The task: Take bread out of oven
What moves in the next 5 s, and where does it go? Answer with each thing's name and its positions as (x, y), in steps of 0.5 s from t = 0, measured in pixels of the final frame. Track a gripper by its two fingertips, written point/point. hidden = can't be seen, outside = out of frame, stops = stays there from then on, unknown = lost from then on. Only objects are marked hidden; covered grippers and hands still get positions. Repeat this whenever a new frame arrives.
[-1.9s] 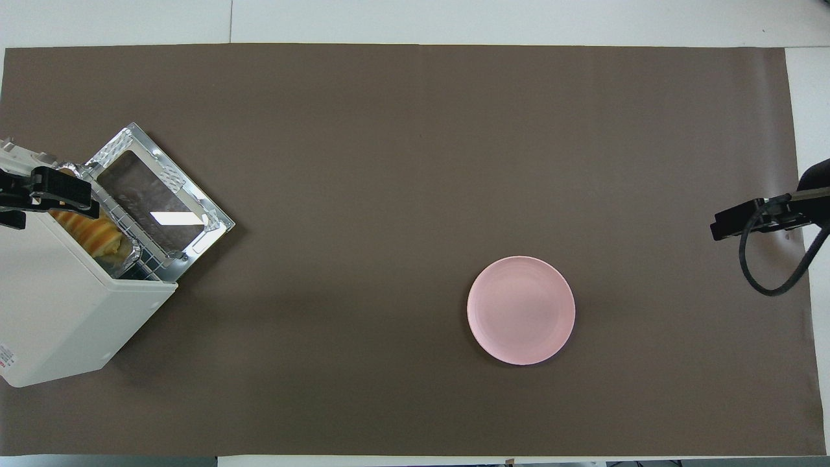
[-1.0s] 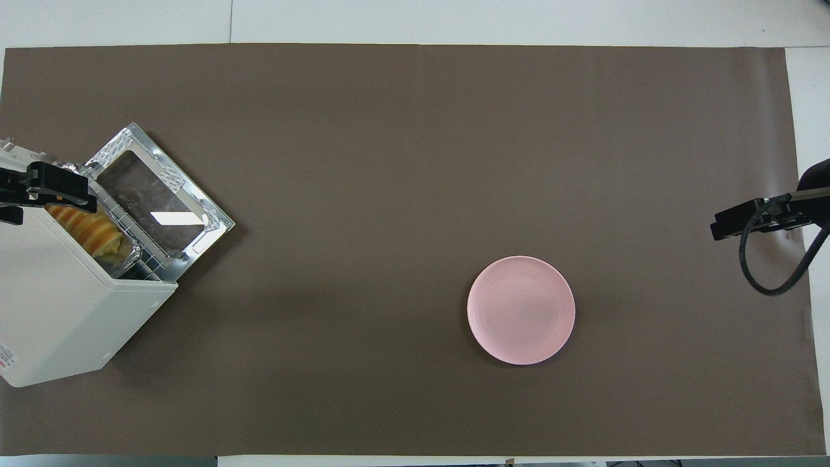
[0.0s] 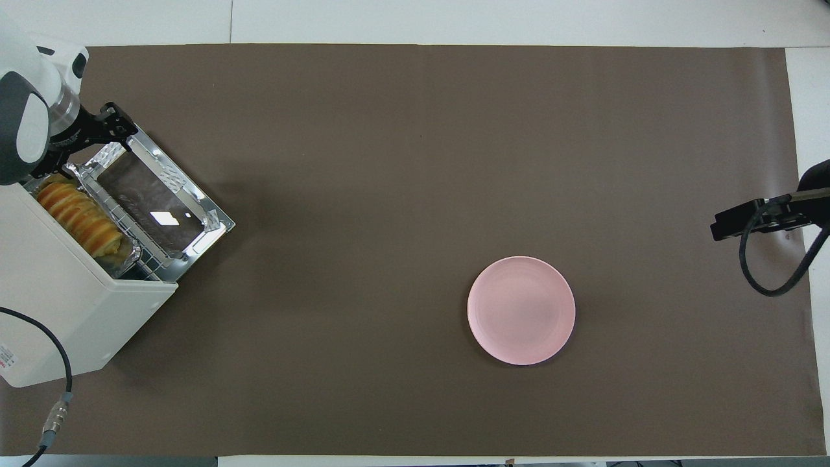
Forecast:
foil tray: (80, 223) (80, 223) (80, 223) (93, 215) (132, 190) (248, 190) (356, 211) (376, 223) stops
golden ridged bread: (79, 221) (79, 221) (79, 221) (94, 210) (139, 178) hidden (375, 206) (381, 211) stops
robot's left gripper: (120, 144)/(65, 170) (134, 171)/(84, 198) (141, 183)/(93, 211) (136, 199)/(111, 214) (135, 185)/(134, 186) (317, 160)/(316, 160) (395, 212)/(395, 212) (416, 218)/(399, 218) (306, 155)/(251, 170) (124, 187)/(60, 201) (107, 239)/(38, 252)
robot's right gripper: (782, 222)/(716, 231) (782, 222)/(716, 231) (782, 222)/(716, 231) (782, 222)/(716, 231) (782, 222)/(716, 231) (782, 222)/(717, 231) (783, 222)/(717, 231) (782, 223)/(717, 232) (757, 225)/(691, 232) (631, 219)/(566, 222) (490, 221)/(436, 216)

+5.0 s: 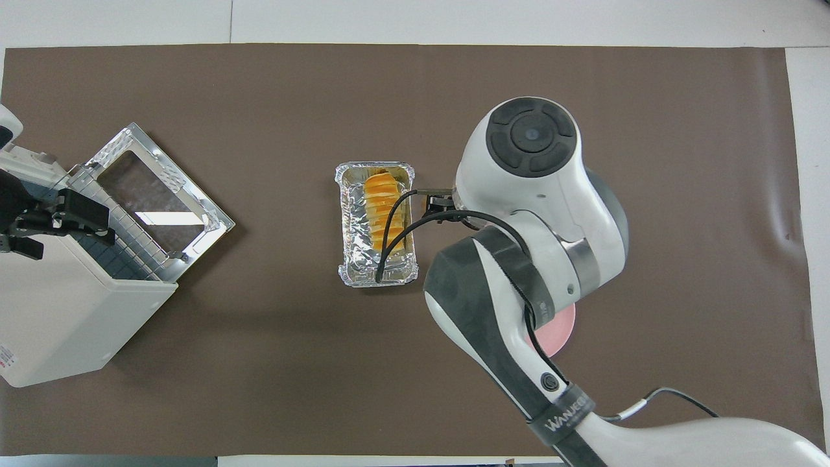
foil tray: (376, 223) (376, 223) (376, 223) (376, 222) (420, 194) (497, 171) (524, 173) stops
golden ridged bread: (384, 213) (384, 213) (384, 213) (385, 213) (431, 185) (504, 160) (526, 163) stops
robot's left gripper: (106, 238)/(38, 252) (103, 232)/(36, 243) (107, 227)/(40, 238) stops
robot's right gripper: (493, 221)/(439, 216) (435, 208)/(389, 202) (427, 205)/(396, 202) (409, 202)/(408, 202) (446, 180)/(446, 179) (534, 145)/(533, 145) (550, 154)/(549, 154) (566, 161)/(539, 163) (572, 155)/(524, 159) (554, 161)/(508, 165) (549, 166)/(504, 170)

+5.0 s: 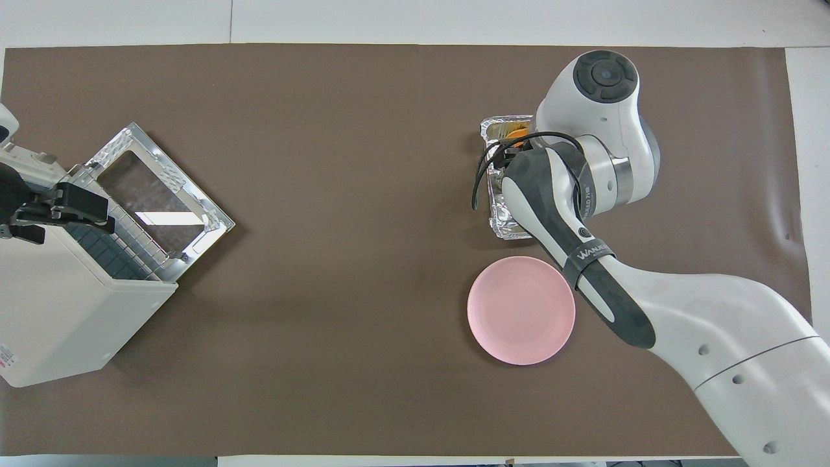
golden ridged bread: (524, 167) (524, 167) (524, 164) (537, 171) (547, 196) (549, 287) (522, 319) (513, 316) (505, 313) stops
robot's right gripper: (549, 166)/(504, 169) (531, 167)/(516, 168) (529, 163)/(524, 164) (540, 166)/(535, 166) (551, 213)/(545, 214) (553, 292)/(547, 293) (525, 319)/(520, 320) (514, 315)/(509, 316) (525, 307)/(494, 311) (568, 278)/(514, 284) (699, 232)/(636, 244)

